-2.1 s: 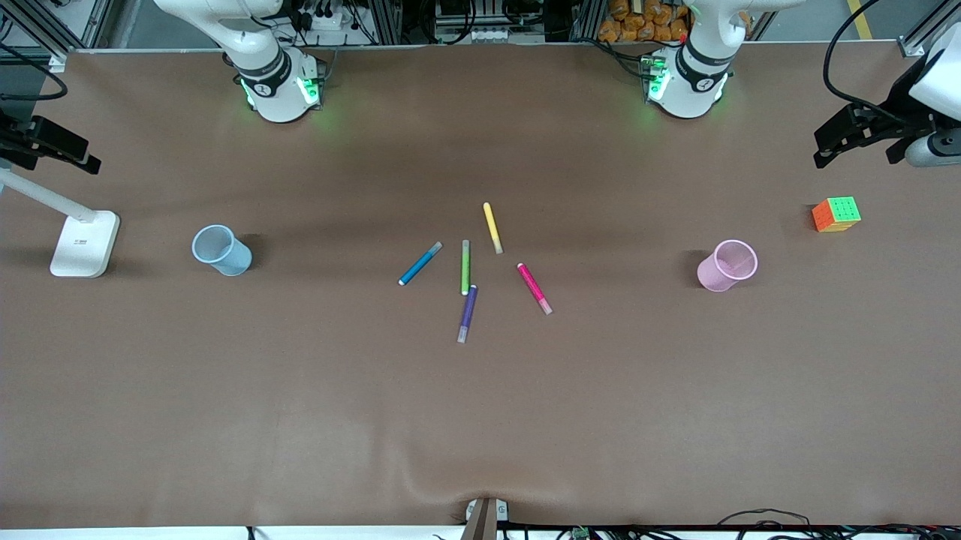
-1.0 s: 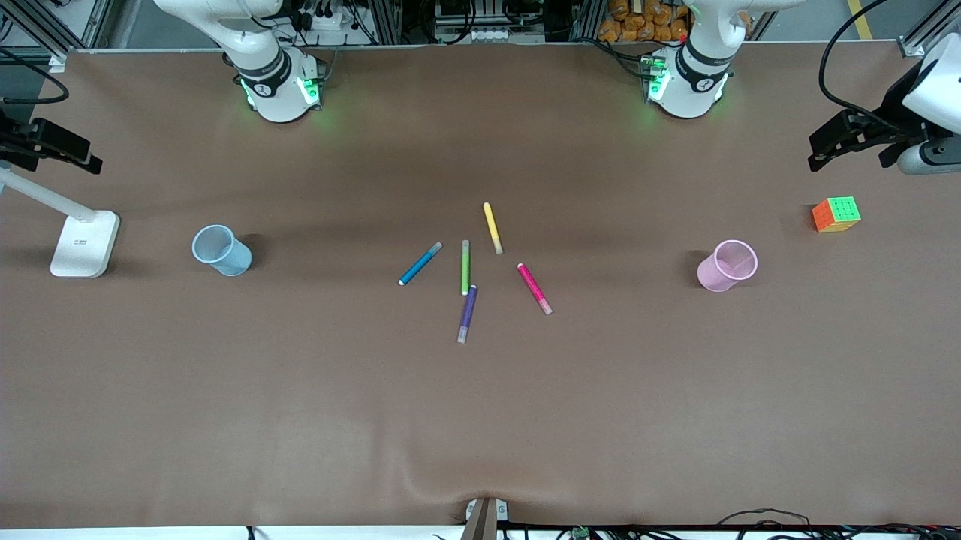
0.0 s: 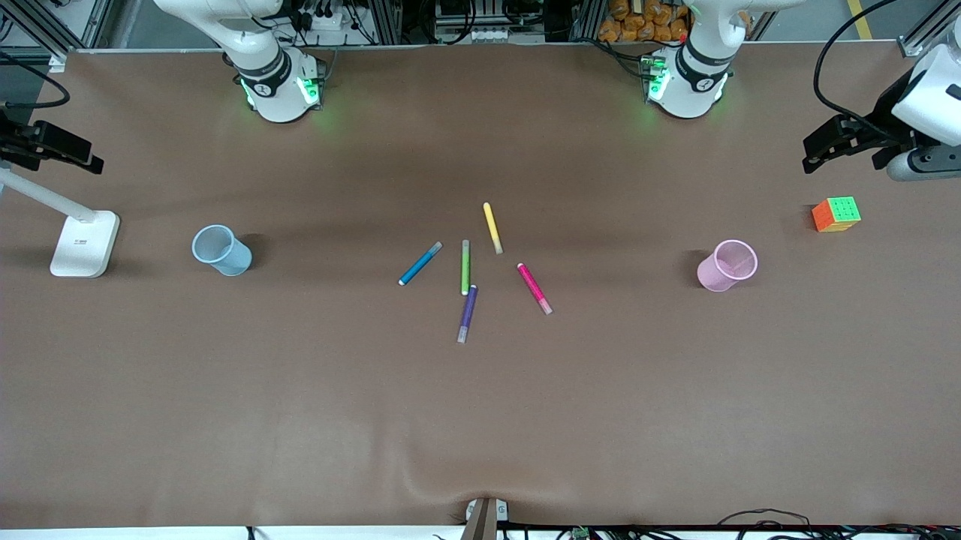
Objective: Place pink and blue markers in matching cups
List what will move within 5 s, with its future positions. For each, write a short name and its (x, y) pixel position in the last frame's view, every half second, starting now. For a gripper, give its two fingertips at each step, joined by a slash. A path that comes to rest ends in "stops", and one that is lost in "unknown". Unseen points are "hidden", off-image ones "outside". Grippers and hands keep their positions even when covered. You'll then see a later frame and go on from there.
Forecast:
robot's left gripper: (810, 172)/(875, 166) (805, 184)/(868, 179) (799, 187)/(861, 181) (766, 195)/(822, 185) (738, 206)/(789, 195) (704, 216)/(752, 205) (659, 227)/(705, 213) (632, 245)/(675, 232) (614, 255)/(654, 235) (589, 268)/(626, 245) (564, 289)/(593, 262)
robot's right gripper: (40, 165)/(99, 168) (41, 165)/(100, 168) (43, 165)/(101, 168) (43, 165)/(102, 168) (44, 165)/(103, 167) (44, 165)/(103, 167) (45, 165)/(103, 168) (45, 166)/(104, 168) (45, 166)/(104, 168) (45, 167)/(104, 169) (63, 184)/(119, 187)

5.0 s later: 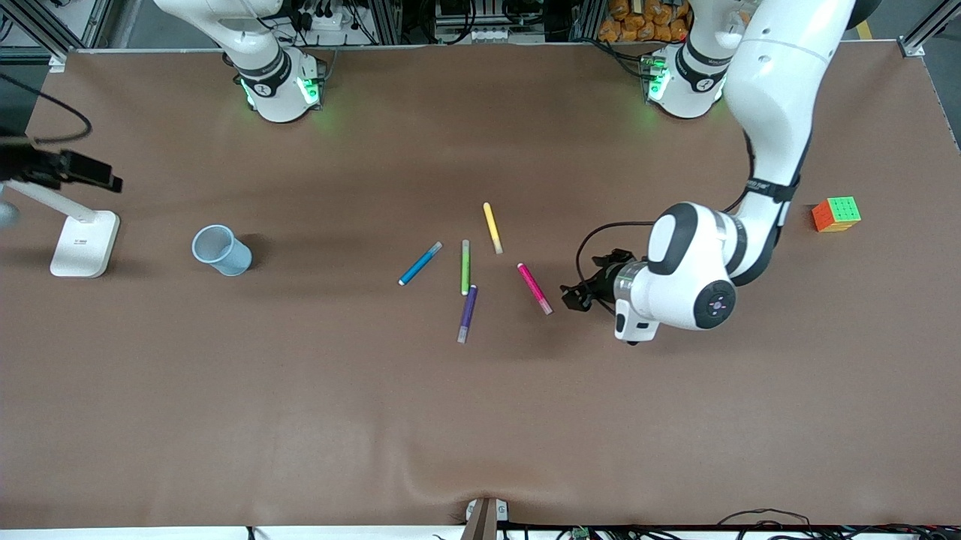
pink marker: (535, 288) (535, 288) (535, 288) (535, 288) (533, 289) (532, 294) (554, 295) (604, 283) (653, 271) (700, 260) (742, 253)
blue marker: (420, 264) (420, 264) (420, 264) (420, 264) (420, 264) (420, 264) (421, 264) (421, 265) (422, 265) (412, 264) (381, 260)
robot's left gripper: (564, 289)/(593, 262) (549, 309)/(572, 281) (544, 314)/(565, 287) (538, 311)/(553, 291) (533, 311)/(545, 294) (536, 305)/(540, 300) (567, 310)/(572, 304) (627, 295)/(633, 290) (673, 287)/(678, 282) (717, 273)/(723, 267) (761, 267)/(768, 262)
robot's right gripper: (63, 184)/(119, 186) (114, 222)/(163, 225) (182, 223)/(232, 231) (253, 223)/(295, 241) (336, 233)/(370, 257) (378, 240)/(407, 265) (404, 242)/(430, 266) (418, 245)/(435, 261) (426, 247)/(440, 260) (432, 251)/(437, 255) (400, 243)/(404, 248)

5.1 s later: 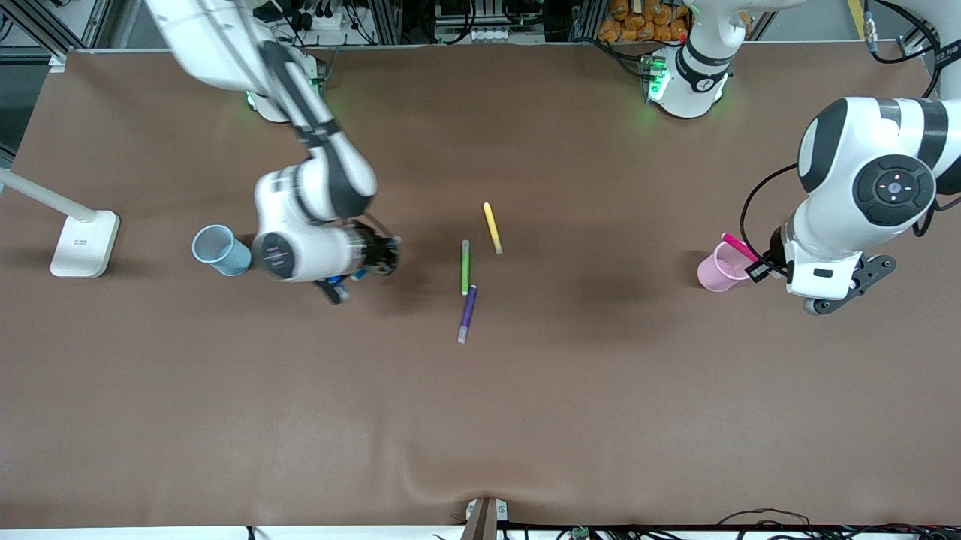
pink marker: (748, 252) (771, 251) (777, 254) (748, 264) (747, 265) (741, 266) stops
blue marker: (377, 260) (304, 252) (250, 229) (212, 221) (214, 224) (217, 236) (221, 247) stops
robot's left gripper: (763, 267)/(771, 262) (788, 266)/(796, 261) (790, 269)/(798, 263) (762, 273)/(768, 268) (762, 272)/(767, 266) (756, 276)/(772, 258) (757, 283)/(787, 249) (767, 280)/(801, 247) (776, 278)/(815, 248) (791, 253)/(841, 232) (799, 226)/(855, 213)
robot's right gripper: (388, 242)/(393, 248) (316, 234)/(320, 240) (259, 212)/(263, 218) (215, 203)/(218, 209) (216, 206)/(219, 211) (217, 210)/(220, 215) (208, 204)/(221, 226) (203, 208)/(225, 235) (176, 215)/(209, 237) (134, 193)/(183, 209) (117, 164)/(171, 179)

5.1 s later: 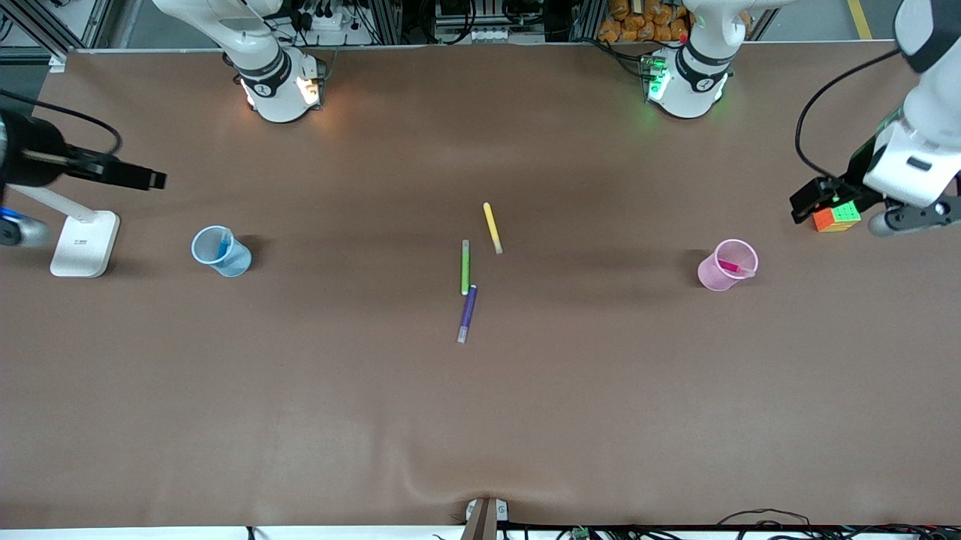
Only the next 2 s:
robot's left gripper: (800, 221)/(857, 210) (821, 192)/(888, 185) (824, 172)/(895, 170) (816, 144)/(885, 143) unknown
robot's right gripper: (111, 164)/(165, 179) (88, 143)/(142, 154) (76, 142)/(133, 147) (59, 159)/(118, 161) unknown

